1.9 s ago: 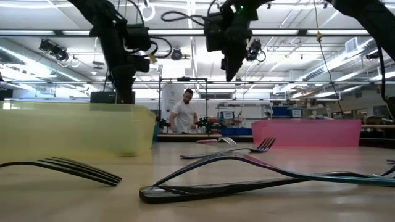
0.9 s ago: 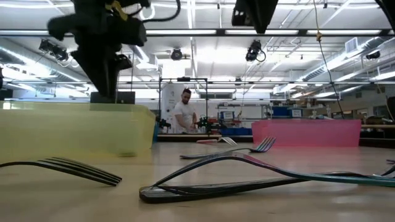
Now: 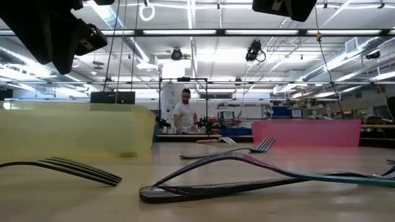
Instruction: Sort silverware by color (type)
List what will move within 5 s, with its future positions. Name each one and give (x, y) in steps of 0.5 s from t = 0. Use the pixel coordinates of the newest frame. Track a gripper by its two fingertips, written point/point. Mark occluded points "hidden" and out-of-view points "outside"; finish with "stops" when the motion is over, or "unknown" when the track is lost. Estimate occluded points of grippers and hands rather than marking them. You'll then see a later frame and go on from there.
large iridescent fork: (279, 170) (279, 170) (279, 170) (279, 170) (278, 170) (278, 169) (278, 132) (276, 57) (275, 63) (290, 85) (305, 108)
robot's left gripper: (64, 71)/(47, 61) (66, 68)/(50, 58) (67, 68)/(50, 58) (72, 63)/(55, 52) (72, 63)/(55, 52) (72, 63)/(55, 52) (82, 65)/(70, 55) (122, 81)/(116, 75) (132, 70)/(128, 66) stops
robot's right gripper: outside/(298, 23) (335, 70)/(314, 90) outside/(359, 147) (391, 177)/(354, 175) (365, 194)/(342, 189) (340, 193)/(338, 193) (368, 132)/(364, 134) (290, 63)/(289, 64) (275, 64)/(275, 64) (294, 87)/(295, 87) (306, 113)/(306, 113)

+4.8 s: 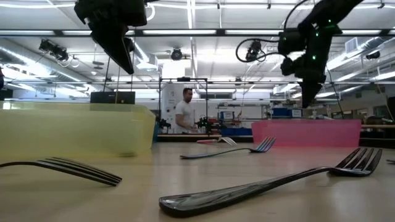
robot's left gripper: (132, 72)/(129, 69) (133, 68)/(131, 63) (133, 68)/(131, 63) (131, 65)/(128, 59) (85, 47)/(76, 33) outside outside outside outside outside outside
robot's right gripper: (305, 107)/(306, 107) (308, 121)/(308, 121) (304, 124)/(305, 124) (297, 119)/(301, 119) (276, 97)/(279, 99) (264, 83)/(268, 87) stops

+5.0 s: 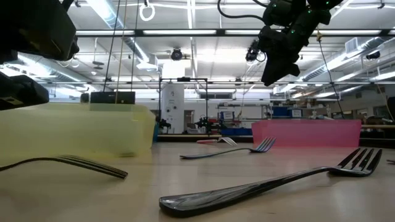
dark metal fork: (48, 161) (47, 118) (52, 64) hidden hidden hidden hidden hidden hidden hidden hidden
robot's left gripper: outside outside (22, 65)/(22, 65) (66, 85)/(66, 85) (73, 113)/(73, 113) (80, 114)/(76, 113) (171, 50)/(172, 42) (204, 92)/(207, 88) (237, 129)/(242, 127) (230, 145)/(235, 145) (230, 155)/(236, 156)
robot's right gripper: (262, 81)/(266, 85) (262, 81)/(266, 85) (262, 80)/(266, 85) (259, 73)/(262, 79) (261, 68)/(262, 74) (255, 46)/(252, 54) (248, 59)/(247, 64) (243, 62)/(245, 66) stops

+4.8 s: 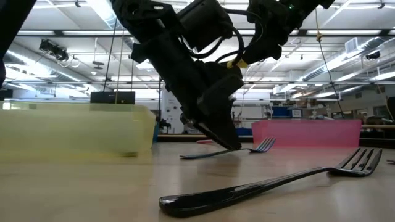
small iridescent fork: (230, 150) (228, 149) (217, 120) (181, 99) (144, 78) (126, 87) (136, 82) (187, 48) (205, 40) (211, 40) (215, 39)
robot's left gripper: (231, 149)/(236, 149) (229, 157)/(231, 157) (217, 119)/(217, 119) (188, 59)/(188, 59) (149, 80)/(149, 79) (127, 87)/(127, 87) (140, 84)/(140, 84) (191, 49)/(191, 49) (211, 38)/(211, 38) (217, 39)/(218, 39) (218, 37)/(219, 36)
robot's right gripper: (243, 61)/(244, 65) (243, 61)/(244, 65) (242, 61)/(244, 65) (241, 64)/(242, 67) (244, 70)/(245, 72) (250, 78)/(252, 81) (245, 74)/(246, 76) (221, 44)/(223, 48) (222, 40)/(227, 44) (223, 30)/(227, 33) (223, 30)/(228, 34)

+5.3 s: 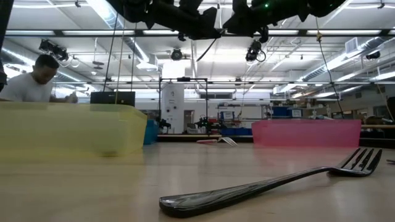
small iridescent fork: (216, 38) (219, 37) (224, 38) (238, 44) (256, 59) (276, 79) (292, 99) hidden hidden hidden hidden
robot's left gripper: (220, 35)/(220, 34) (223, 32)/(224, 32) (222, 34)/(223, 34) (217, 39)/(221, 39) (204, 47)/(207, 48) (192, 55)/(195, 56) (175, 51)/(177, 53) (163, 61)/(166, 62) (161, 64)/(162, 65) (152, 68)/(154, 69) (149, 70)/(150, 71)
robot's right gripper: (223, 27)/(228, 32) (218, 30)/(222, 34) (219, 32)/(219, 32) (234, 38)/(234, 38) (251, 56)/(252, 56) (271, 79)/(271, 79) (286, 102)/(287, 102) (295, 124)/(296, 124) (293, 133)/(294, 132) (280, 113)/(282, 112) (276, 93)/(279, 93)

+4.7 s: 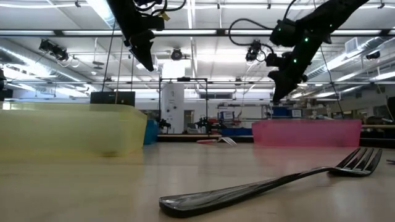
robot's left gripper: (151, 69)/(152, 70) (155, 69)/(155, 69) (189, 69)/(189, 70) (165, 81)/(165, 80) (135, 68)/(138, 62) (89, 60)/(98, 55) outside outside outside outside outside
robot's right gripper: (275, 102)/(277, 101) (277, 89)/(279, 89) (274, 87)/(277, 87) (274, 86)/(276, 86) (272, 85)/(275, 85) (272, 85)/(275, 85) (273, 86)/(275, 86) (274, 87)/(276, 87) (271, 86)/(274, 87) (270, 86)/(272, 86) (274, 89)/(277, 90)

